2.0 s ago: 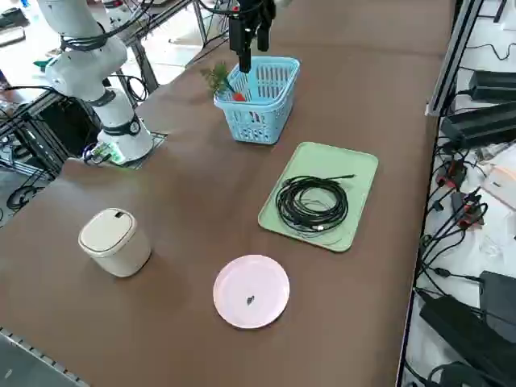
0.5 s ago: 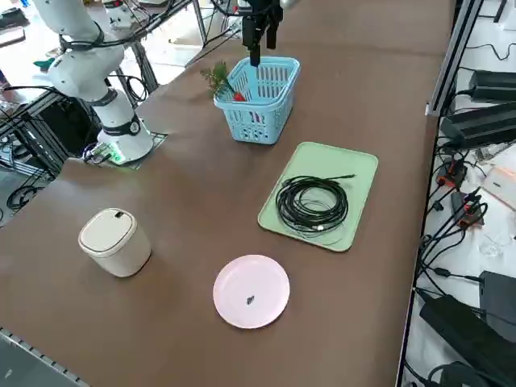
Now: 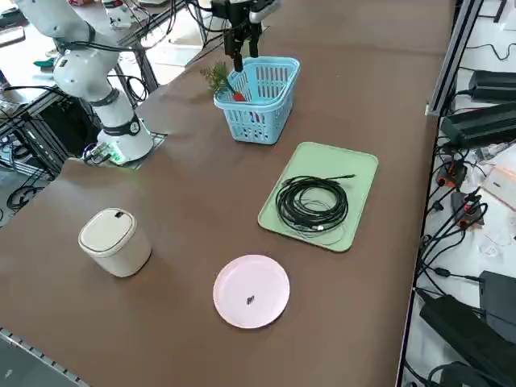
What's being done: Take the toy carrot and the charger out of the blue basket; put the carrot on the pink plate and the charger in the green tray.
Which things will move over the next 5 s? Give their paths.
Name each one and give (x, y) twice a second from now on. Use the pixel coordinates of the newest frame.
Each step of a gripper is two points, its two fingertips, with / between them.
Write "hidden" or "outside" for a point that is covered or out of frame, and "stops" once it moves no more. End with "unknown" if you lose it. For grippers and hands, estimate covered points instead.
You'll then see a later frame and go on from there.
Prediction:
gripper: (238, 71)/(254, 58) (236, 85)/(251, 72) (234, 91)/(247, 78) (235, 97)/(248, 85) (234, 100)/(246, 88) (233, 101)/(245, 89) (232, 104)/(244, 93) (232, 105)/(244, 94) (233, 105)/(242, 96) (235, 105)/(240, 100) (237, 102)/(242, 97)

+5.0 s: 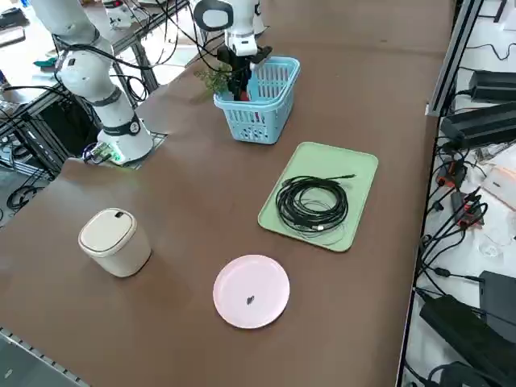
toy carrot with green leaves: (230, 92) (229, 77) (228, 62) (226, 55) (221, 54) (217, 54) (209, 109) (205, 161) (205, 210) (209, 241) (216, 254)
gripper: (237, 102)/(242, 97) (239, 86)/(244, 81) (234, 77)/(239, 72) (232, 52)/(238, 48) (230, 45)/(237, 40) (219, 72)/(228, 65) (216, 123)/(225, 114) (213, 192)/(222, 182) (217, 234)/(226, 222) (221, 262)/(229, 250) (232, 274)/(239, 261)

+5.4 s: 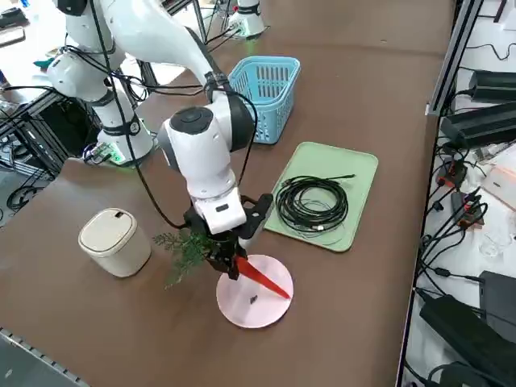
toy carrot with green leaves: (222, 264) (224, 271) (227, 277) stops
gripper: (235, 275)/(242, 263) (234, 278)/(242, 264) (229, 283)/(244, 258) (229, 284)/(246, 255) (240, 254)/(255, 224) (228, 182)/(247, 157) (226, 109)/(248, 91) (235, 78)/(254, 62) (243, 72)/(256, 58) (247, 78)/(257, 66) (256, 86)/(264, 73)

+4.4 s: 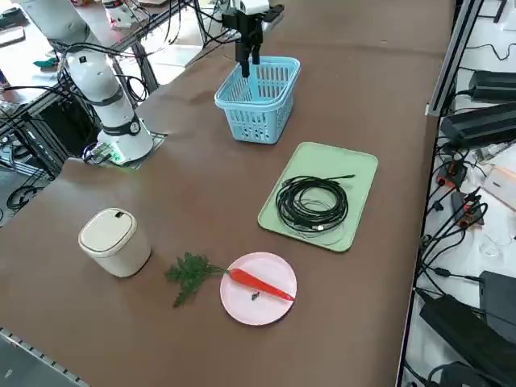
gripper: (246, 76)/(256, 64) (254, 84)/(263, 71) (261, 90)/(269, 78) (265, 98)/(273, 85) (275, 99)/(282, 87) (276, 103)/(283, 91) (278, 105)/(284, 93) (278, 107)/(284, 97) (281, 105)/(282, 103) stops

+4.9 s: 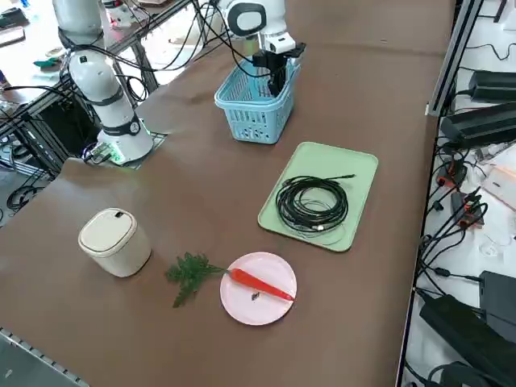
light blue charger with white cable: hidden hidden (262, 95) (252, 73) (242, 51) (248, 42) (259, 38) (273, 50) (291, 78) (301, 100) (309, 119)
gripper: (279, 104)/(280, 103) (273, 92)/(274, 92) (264, 78)/(265, 77) (252, 55)/(252, 55) (240, 24)/(240, 23) outside outside (270, 7)/(271, 6) (291, 43)/(292, 42) (306, 76)/(307, 75) (313, 92)/(314, 91)

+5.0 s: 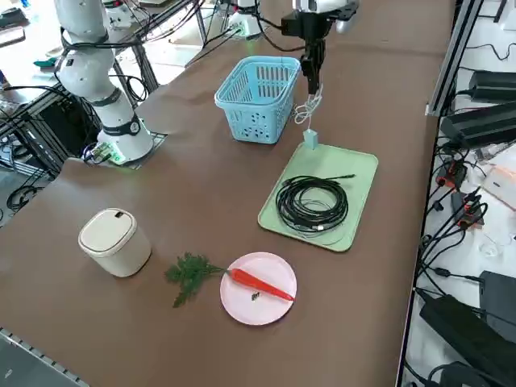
light blue charger with white cable: (309, 119) (308, 129) (307, 139) (313, 150) (324, 161) (335, 172) stops
gripper: (313, 92)/(314, 91) (315, 108)/(315, 107) (312, 121)/(313, 120) (324, 123)/(324, 122) (331, 126)/(333, 121) (332, 129)/(336, 114) (335, 121)/(340, 104) (304, 78)/(314, 60) (266, 54)/(280, 35) (258, 55)/(273, 36) (258, 68)/(274, 49)

